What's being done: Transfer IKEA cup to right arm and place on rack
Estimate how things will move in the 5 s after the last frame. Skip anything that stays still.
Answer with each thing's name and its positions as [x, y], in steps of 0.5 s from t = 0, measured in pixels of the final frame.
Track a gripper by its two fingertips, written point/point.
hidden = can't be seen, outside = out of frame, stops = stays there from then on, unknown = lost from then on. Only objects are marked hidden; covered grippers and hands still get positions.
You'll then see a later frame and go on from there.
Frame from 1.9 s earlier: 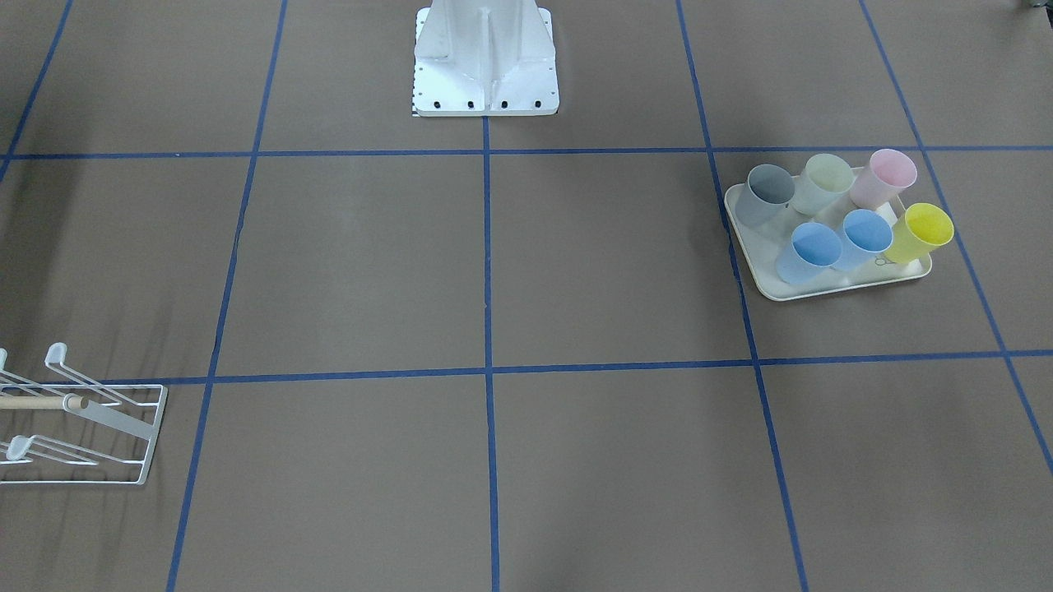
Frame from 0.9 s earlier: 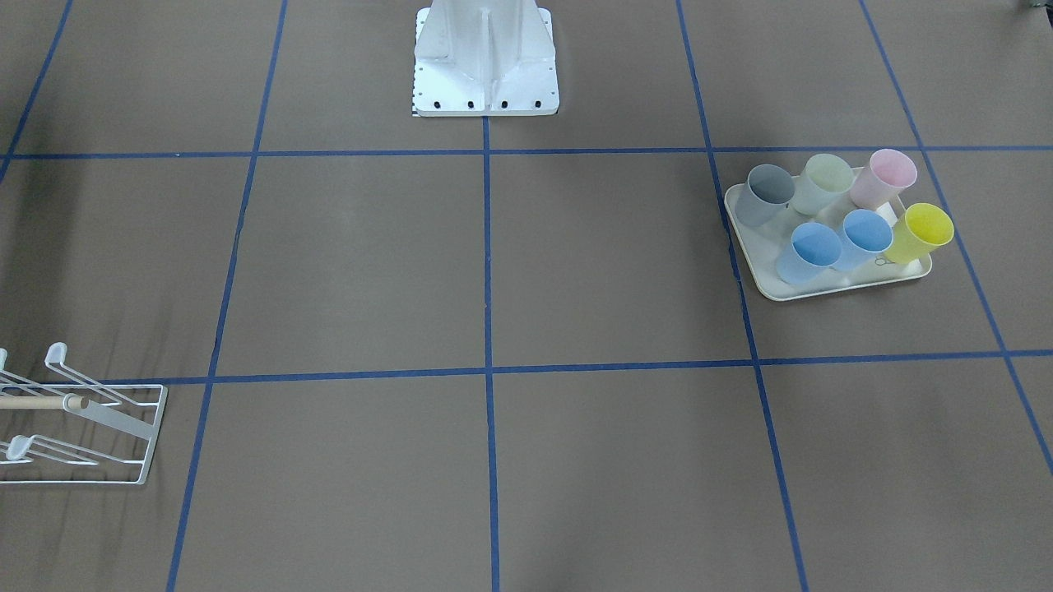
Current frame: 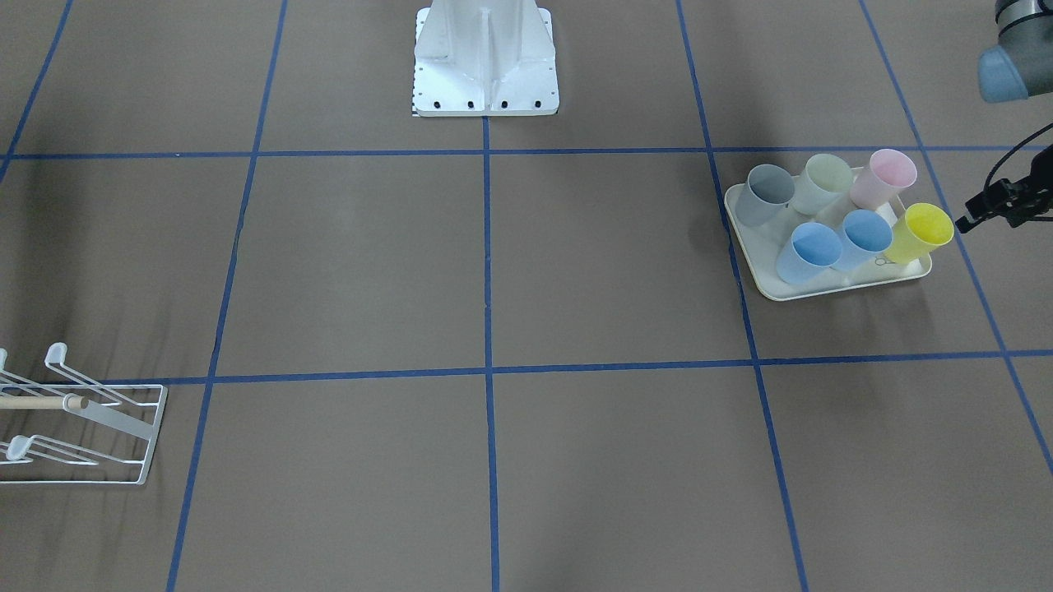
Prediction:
yellow cup: [920, 232] [920, 232] [920, 232] [924, 233] [960, 240] [948, 288] [934, 338] [829, 333] [721, 280] [613, 227] [525, 184]
robot's left gripper: [1008, 223]/[961, 228] [974, 219]/[928, 223] [954, 222]/[924, 225] [929, 222]/[928, 222] [990, 239]/[988, 239] outside [983, 334]/[983, 335] [831, 314]/[832, 315] [664, 244]/[665, 244] [558, 196]/[559, 196] [513, 172]/[514, 172]
robot's right gripper: outside outside outside outside outside outside [104, 300]/[36, 314] [260, 287]/[217, 301] [354, 216]/[336, 243] [416, 181]/[403, 212] [457, 177]/[442, 205]

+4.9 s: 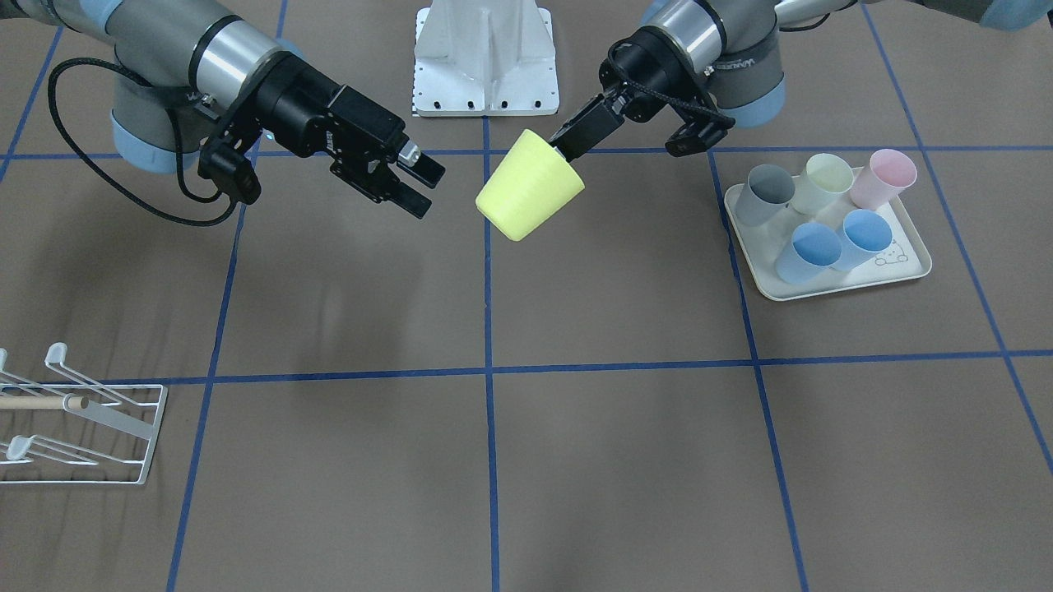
yellow cup: [530, 186] [510, 180] [491, 174] [470, 171] [444, 188] [417, 204] [263, 263] [102, 322] hidden hidden hidden
robot's left gripper: [520, 175]/[521, 174] [494, 164]/[494, 164] [482, 161]/[482, 161] [475, 162]/[475, 162] [469, 157]/[472, 156] [478, 151]/[488, 141] [497, 160]/[501, 141] [543, 180]/[532, 153] [589, 199]/[562, 181] [629, 218]/[595, 207] [638, 223]/[603, 213]
robot's right gripper: [450, 178]/[436, 207] [465, 176]/[450, 203] [470, 178]/[454, 203] [478, 178]/[462, 204] [483, 192]/[471, 209] [443, 223]/[432, 239] [280, 313]/[274, 328] outside outside outside outside

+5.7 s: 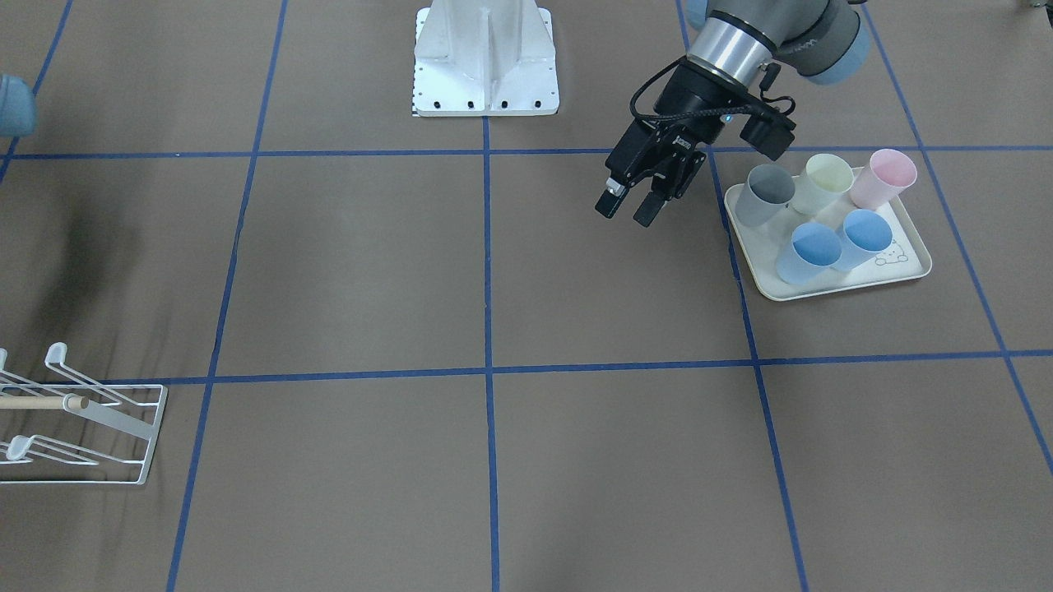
robot's left gripper: [640, 223]/[605, 214] [642, 224]/[608, 215] [645, 225]/[611, 217] [646, 225]/[612, 217] [703, 242]/[664, 239] [869, 230]/[823, 235] [949, 175]/[901, 181] [946, 152]/[898, 160] [936, 152]/[887, 160] [933, 157]/[889, 166] [920, 166]/[891, 172]
robot's right gripper: outside outside outside outside outside [12, 304]/outside [155, 256]/[100, 275] [226, 239]/[177, 258] [237, 231]/[189, 252] stops

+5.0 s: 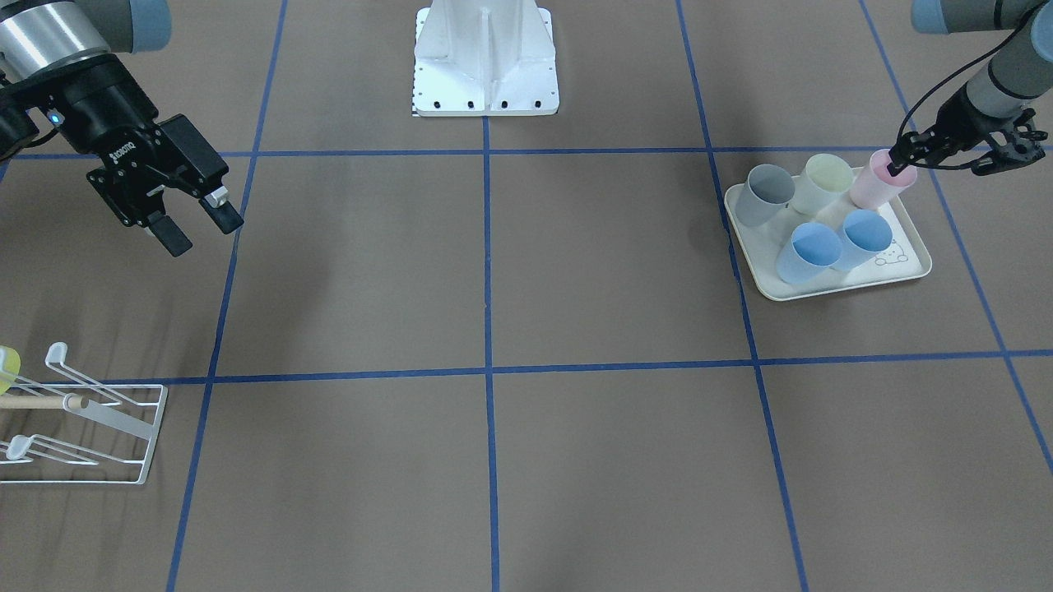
pink cup: [882, 178] [882, 178] [882, 178] [897, 179] [935, 226] [974, 273] [871, 287] [756, 277] [665, 242] [575, 206] [507, 182]
robot's left gripper: [919, 166]/[891, 172] [906, 169]/[898, 170] [900, 165]/[899, 165] [938, 165]/[937, 166] [1025, 199]/[1024, 199] [1028, 249]/[1027, 249] [853, 266]/[852, 267] [699, 266]/[699, 266] [609, 239]/[610, 239] [536, 180]/[537, 180] [489, 151]/[490, 151]
robot's right gripper: [238, 230]/[190, 251] [239, 229]/[191, 250] [243, 227]/[194, 250] [245, 225]/[197, 249] [245, 224]/[197, 248] [245, 225]/[197, 249] [261, 217]/[224, 243] [296, 206]/[270, 232] [354, 173]/[333, 202] [392, 145]/[380, 179] [396, 147]/[389, 182]

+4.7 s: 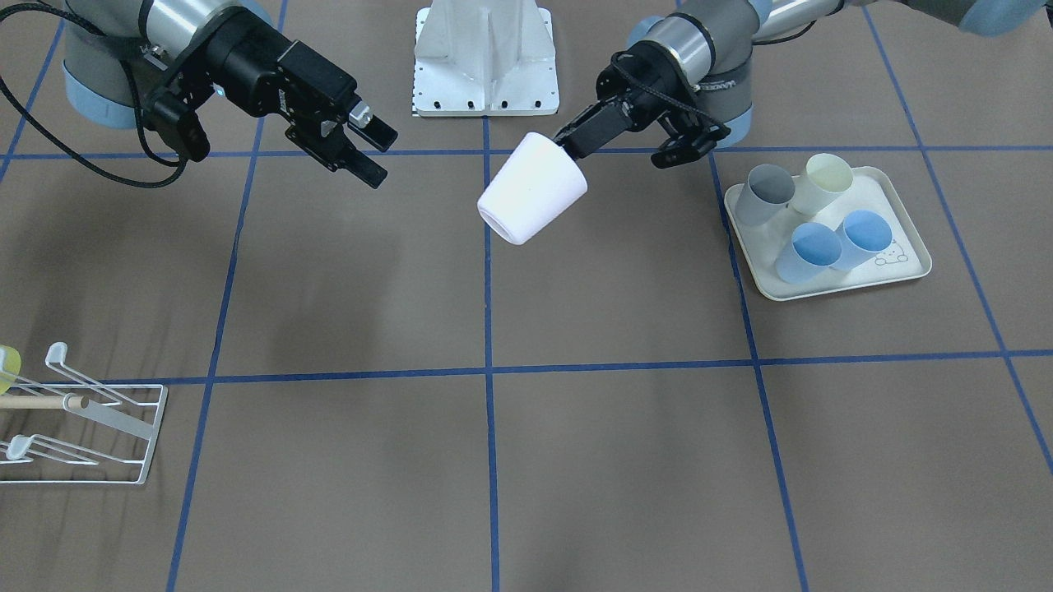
pink cup: [531, 189] [485, 175] [448, 162] [437, 153] [428, 145] [421, 141] [414, 136] [407, 135] [398, 140] [248, 233] [90, 330]
robot's left gripper: [508, 162]/[509, 162] [472, 148]/[473, 148] [455, 153]/[456, 153] [443, 144]/[443, 144] [430, 133]/[431, 133] [420, 128]/[421, 127] [415, 128]/[415, 128] [403, 119]/[411, 113] [408, 118]/[427, 104] [414, 125]/[425, 100] [423, 140]/[402, 105]
robot's right gripper: [395, 147]/[387, 181] [397, 147]/[390, 181] [401, 147]/[394, 180] [406, 145]/[397, 178] [408, 145]/[400, 178] [410, 147]/[401, 179] [411, 147]/[402, 179] [417, 157]/[409, 179] [390, 171]/[384, 196] [270, 261]/[267, 283] [92, 362]/[71, 374]

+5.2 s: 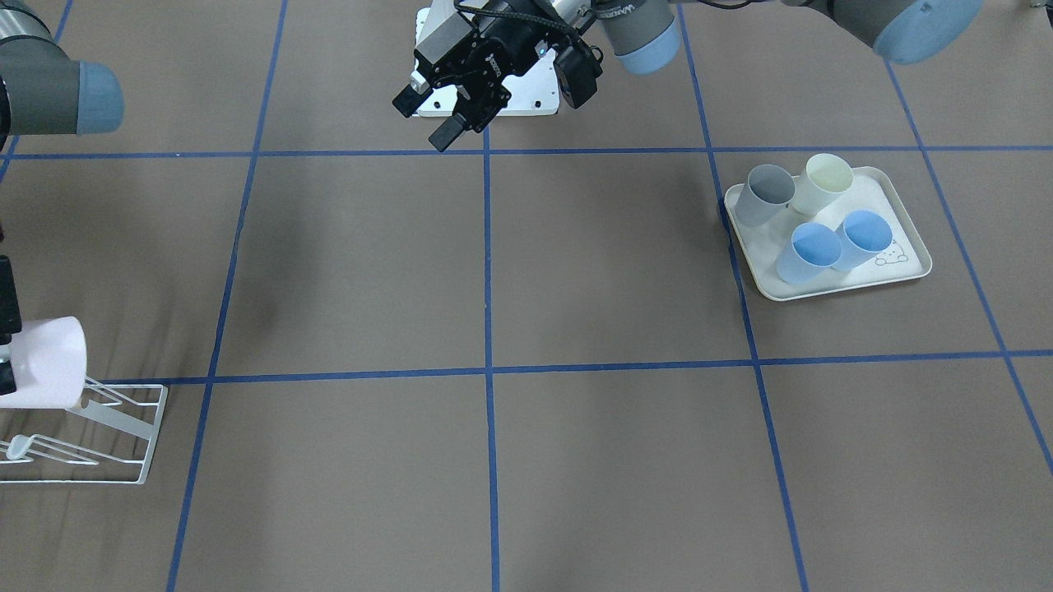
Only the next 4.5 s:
pink cup: [36, 363] hidden hidden hidden [0, 336] [2, 344] [3, 352] [7, 355] [15, 363] [23, 372]
robot's left gripper: [433, 145]/[402, 111] [491, 179]/[443, 157] [541, 206]/[490, 192] [558, 214]/[508, 203] [561, 215]/[511, 205] [560, 216]/[510, 206] [561, 217]/[512, 208] [565, 219]/[516, 210] [565, 218]/[516, 209] [580, 216]/[529, 207]
robot's right gripper: [25, 388]/outside outside outside outside outside outside outside outside [3, 373]/outside [28, 352]/outside

